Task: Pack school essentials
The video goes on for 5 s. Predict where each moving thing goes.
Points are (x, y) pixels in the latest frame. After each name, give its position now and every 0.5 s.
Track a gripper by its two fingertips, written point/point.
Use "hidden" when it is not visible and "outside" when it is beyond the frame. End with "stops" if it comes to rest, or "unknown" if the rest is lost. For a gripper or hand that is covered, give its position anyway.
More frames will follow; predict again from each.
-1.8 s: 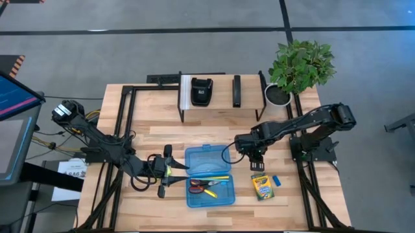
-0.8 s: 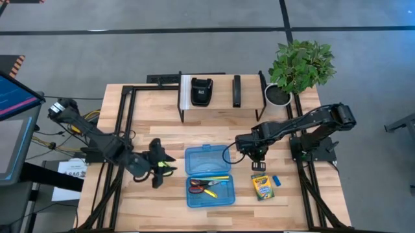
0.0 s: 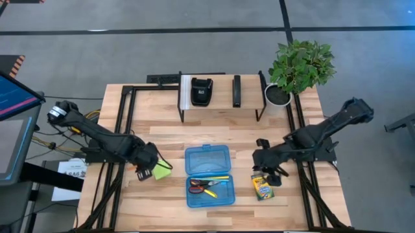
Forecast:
orange pencil: (145, 165) (145, 165) (145, 165) (145, 165) (146, 166) (156, 164) (164, 162) (171, 161) (178, 161) (182, 164) (187, 168)
robot's left gripper: (145, 161)/(147, 167) (143, 160)/(145, 165) (145, 161)/(146, 166) (147, 162)/(148, 165) (149, 162)/(149, 163) (161, 156)/(161, 156) (166, 152)/(166, 152) (171, 151)/(171, 151) (180, 156)/(180, 156) (187, 162)/(187, 162) (193, 167)/(193, 167)
robot's right gripper: (254, 171)/(253, 169) (255, 173)/(254, 170) (255, 173)/(254, 170) (255, 172)/(254, 170) (255, 172)/(254, 169) (253, 170)/(253, 167) (254, 170)/(253, 167) (254, 170)/(253, 167) (254, 170)/(253, 167) (256, 168)/(255, 166) (259, 159)/(259, 156)

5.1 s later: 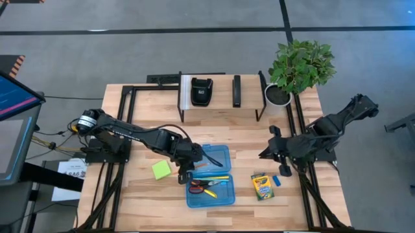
orange pencil: (188, 168) (194, 173) (206, 179) (206, 180) (207, 181) (208, 184) (208, 185) hidden hidden hidden hidden
robot's left gripper: (194, 168)/(194, 168) (200, 171)/(200, 171) (207, 178)/(207, 178) (208, 178)/(208, 178) (208, 179)/(208, 179) (210, 180)/(210, 180) (210, 179)/(210, 179) (209, 181)/(209, 181) (205, 188)/(205, 188) (201, 190)/(201, 190) (209, 191)/(209, 191)
robot's right gripper: (260, 159)/(259, 156) (260, 156)/(259, 154) (261, 158)/(260, 155) (263, 155)/(262, 152) (260, 152)/(259, 150) (256, 154)/(255, 151) (252, 151)/(252, 148) (249, 152)/(249, 150) stops

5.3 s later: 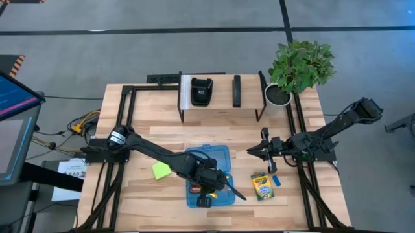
robot's left gripper: (214, 189)/(214, 189) (213, 192)/(213, 192) (212, 187)/(211, 190) (212, 186)/(211, 191) (207, 184)/(207, 189) (208, 186)/(208, 186) (210, 185)/(210, 185) (209, 189)/(209, 189) (208, 193)/(208, 193) (208, 192)/(208, 195) (217, 194)/(215, 199)

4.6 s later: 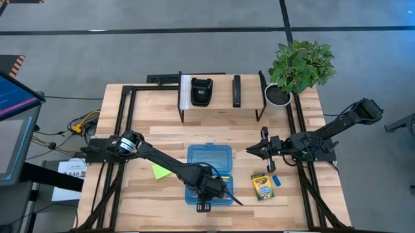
robot's left gripper: (208, 192)/(208, 196) (215, 199)/(214, 203) (209, 199)/(208, 201) (191, 181)/(191, 182) (184, 173)/(183, 174) (184, 172)/(184, 174) (185, 169)/(183, 174) stops
robot's right gripper: (246, 151)/(246, 148) (246, 152)/(246, 149) (246, 152)/(246, 149) (247, 151)/(246, 148) (246, 152)/(246, 150) (242, 163)/(241, 156) (233, 168)/(234, 158) (252, 180)/(257, 171) (260, 191)/(266, 182) (270, 197)/(276, 188) (265, 194)/(276, 181)

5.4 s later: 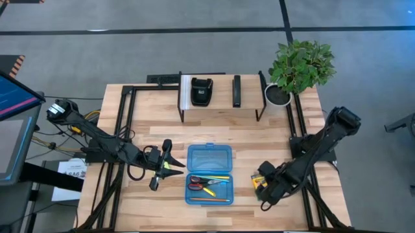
yellow crayon box: (263, 187) (259, 188) (256, 188) (254, 189) (252, 190) (252, 190) (251, 190) (251, 189) (247, 188) stops
robot's left gripper: (185, 168)/(184, 172) (185, 168)/(184, 173) (185, 168)/(184, 173) (191, 180)/(189, 185) (218, 203)/(217, 208) (237, 202)/(236, 206) (242, 189)/(241, 194) (240, 188)/(239, 193) (239, 186)/(239, 191) (237, 187)/(236, 191) (232, 180)/(231, 185)
robot's right gripper: (261, 190)/(274, 178) (260, 193)/(272, 181) (256, 193)/(268, 183) (250, 196)/(260, 185) (254, 202)/(261, 188) (262, 209)/(265, 195) (266, 197)/(268, 184) (268, 195)/(269, 183) (260, 196)/(261, 184) stops

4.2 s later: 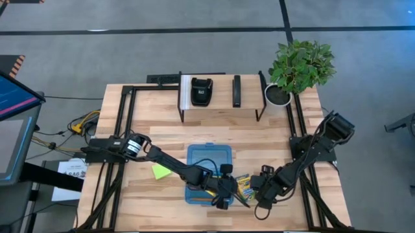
orange pencil: (210, 200) (208, 198) (206, 197) (204, 195) (204, 194) (204, 194) (204, 194) (204, 194) hidden (204, 194) (204, 194)
blue plastic pencil case: (209, 174) (207, 173) (205, 172) (203, 171) stops
yellow crayon box: (246, 188) (246, 188) (246, 188) (246, 188) (245, 187) (244, 187) (242, 187) (241, 187) hidden (234, 182) (234, 181)
robot's left gripper: (237, 186)/(236, 191) (235, 186)/(234, 190) (235, 185)/(234, 189) (238, 190)/(237, 194) (237, 185)/(237, 189) (239, 185)/(239, 189) (242, 186)/(241, 191) (231, 186)/(231, 190) (213, 175)/(214, 180) (206, 172)/(207, 176) (212, 179)/(212, 181)
robot's right gripper: (258, 196)/(259, 184) (258, 197)/(259, 185) (258, 197)/(259, 185) (260, 194)/(261, 182) (252, 194)/(252, 184) (252, 192)/(252, 186) (252, 192)/(252, 187) (243, 191)/(243, 185) (221, 174)/(222, 168) (231, 178)/(231, 172) (233, 180)/(236, 169)

